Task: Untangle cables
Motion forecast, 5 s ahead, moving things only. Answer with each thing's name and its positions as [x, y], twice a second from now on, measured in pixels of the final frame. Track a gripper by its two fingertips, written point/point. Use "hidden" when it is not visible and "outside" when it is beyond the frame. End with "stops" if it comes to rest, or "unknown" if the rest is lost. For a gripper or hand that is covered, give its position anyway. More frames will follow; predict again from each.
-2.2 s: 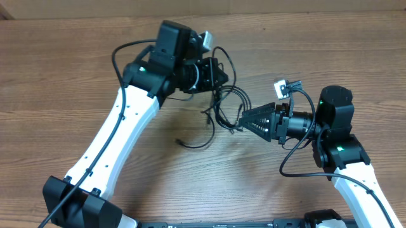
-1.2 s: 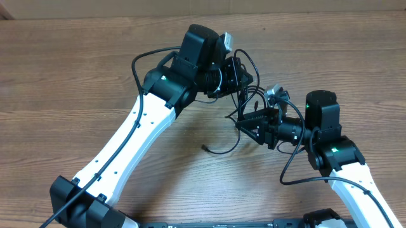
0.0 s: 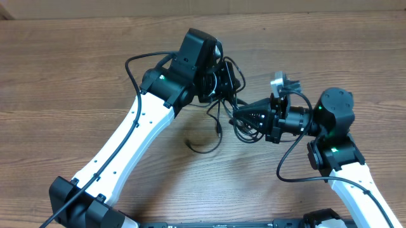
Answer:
black USB cable: [230, 106] [228, 111] [226, 115] [225, 103] [227, 92] [230, 103] [232, 105] [233, 106] [231, 108] [223, 106] [211, 115]
black cable with silver plugs: [240, 117] [239, 120] [239, 123] [235, 113] [232, 106] [234, 118] [235, 119] [237, 120] [236, 122] [232, 120] [224, 127]
thin black USB cable: [221, 124] [218, 126] [215, 127] [214, 117] [216, 108] [220, 120] [222, 122] [225, 124] [223, 127] [217, 120] [204, 128]
robot's left gripper: [238, 86]/[238, 86] [234, 101]/[234, 101] [230, 103]/[230, 103] [230, 84]/[230, 84] [230, 72]/[230, 72] [240, 78]/[240, 78] [240, 77]/[240, 77] [243, 78]/[243, 78] [235, 79]/[235, 79] [227, 81]/[228, 80] [206, 90]/[206, 89]
robot's right gripper: [235, 111]/[235, 111] [237, 104]/[237, 104] [240, 102]/[240, 102] [234, 121]/[234, 121] [233, 124]/[235, 117] [235, 117]/[238, 112] [234, 117]/[237, 114] [231, 118]/[231, 117] [229, 113]/[229, 113] [228, 111]/[228, 111] [231, 108]/[231, 108]

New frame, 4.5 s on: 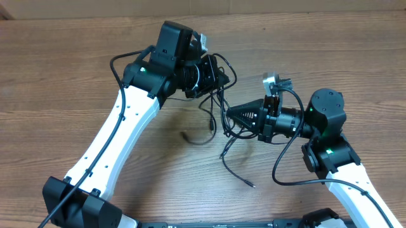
black USB cable: [223, 106] [211, 115] [209, 113] [213, 107] [215, 108] [215, 108] [212, 111] [211, 111] [213, 110] [216, 110] [214, 115]
black cable with silver plugs: [232, 120] [224, 127] [222, 126] [223, 124] [224, 124] [224, 124] [225, 125] [224, 125] [224, 125] [225, 124] [224, 127]
thin black USB cable: [217, 120] [204, 128] [203, 128] [207, 127] [209, 127] [209, 128] [206, 130] [206, 129] [208, 129] [212, 129] [211, 133]
robot's left gripper: [227, 81]/[228, 80] [206, 90]/[206, 89] [205, 87]/[205, 87] [215, 85]/[215, 85] [218, 85]/[219, 85] [218, 85]/[218, 85] [215, 87]/[216, 87] [212, 87]/[212, 87] [214, 88]/[214, 88] [220, 86]/[220, 86] [218, 87]/[218, 87]
robot's right gripper: [228, 111]/[228, 111] [231, 108]/[231, 108] [229, 115]/[229, 115] [227, 120]/[234, 109] [223, 122]/[229, 112] [220, 123]/[220, 123] [216, 112]/[216, 112] [219, 120]/[219, 120] [223, 124]/[230, 112] [225, 123]/[229, 116] [227, 119]/[227, 119]

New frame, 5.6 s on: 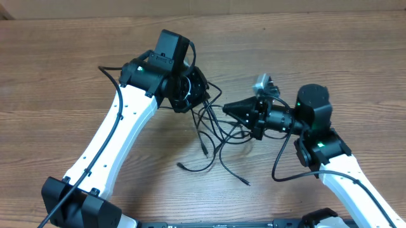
black USB cable: [211, 122] [206, 119] [186, 103] [174, 80] [169, 56] [189, 113] [189, 113] [189, 114] [192, 104] [198, 75] [183, 55]
black cable with silver plugs: [223, 132] [221, 129] [198, 112] [189, 90] [188, 67] [197, 134] [197, 134] [197, 134] [197, 130] [197, 119] [209, 111]
thin black USB cable: [209, 137] [202, 133] [185, 120] [175, 101] [170, 80] [173, 133] [173, 133] [173, 133] [173, 129] [173, 118] [186, 107]
robot's left gripper: [208, 98]/[208, 98] [203, 99]/[203, 98] [181, 76]/[181, 76] [158, 36]/[158, 35] [164, 33]/[166, 33] [144, 86]/[177, 85] [138, 83]/[171, 82] [180, 77]/[204, 93] [196, 95]/[196, 95] [201, 34]/[201, 34] outside
robot's right gripper: [225, 106]/[225, 106] [225, 118]/[225, 118] [232, 147]/[232, 147] [233, 146]/[242, 140] [231, 143]/[253, 134] stops

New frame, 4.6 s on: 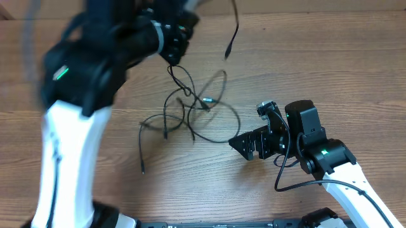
black USB cable: [190, 47] [181, 57] [109, 73] [75, 102] [41, 132] [6, 161] [26, 157] [46, 162] [49, 164] [48, 169] [46, 176]
thin black USB cable: [174, 111] [189, 106] stops
robot's left gripper: [196, 18]/[196, 18] outside outside outside outside outside outside [11, 142]/[15, 130] [12, 146]/[25, 113] outside/[4, 138] outside/[3, 138]

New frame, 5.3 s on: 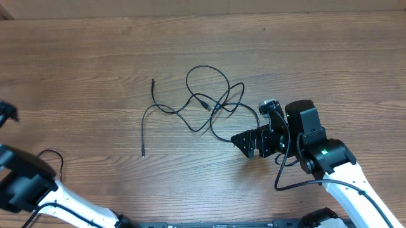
black cable with silver plugs: [209, 111] [209, 111] [209, 111] [209, 111] [209, 111] [210, 111] [212, 111] [219, 99] [215, 62] [223, 33] [188, 43]
thin black USB cable: [188, 105] [188, 105] [188, 105] [188, 105] [188, 105] [188, 105] [189, 108] [197, 112] [201, 109] [201, 106] [199, 106]
robot's left gripper: outside/[22, 120] [67, 95]/[98, 81] [159, 69]/[186, 82] [196, 74]/[207, 99] [206, 85]/[210, 107] [211, 93]/[214, 112] [211, 111]/[211, 112] [207, 105]/[207, 105] [224, 21]/[224, 21] outside outside
robot's right gripper: [234, 139]/[257, 131] [234, 139]/[257, 131] [247, 141]/[275, 141] [251, 146]/[279, 145] stops

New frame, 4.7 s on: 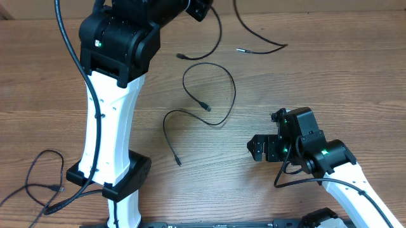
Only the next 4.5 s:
black cable with silver plugs: [231, 27] [159, 54] [95, 75] [36, 94] [18, 98] [22, 95] [32, 101] [42, 101] stops
robot's left gripper: outside outside [60, 8]/[61, 8] outside outside outside outside outside/[5, 66] [20, 73]/[44, 49] [96, 43]/[125, 35]

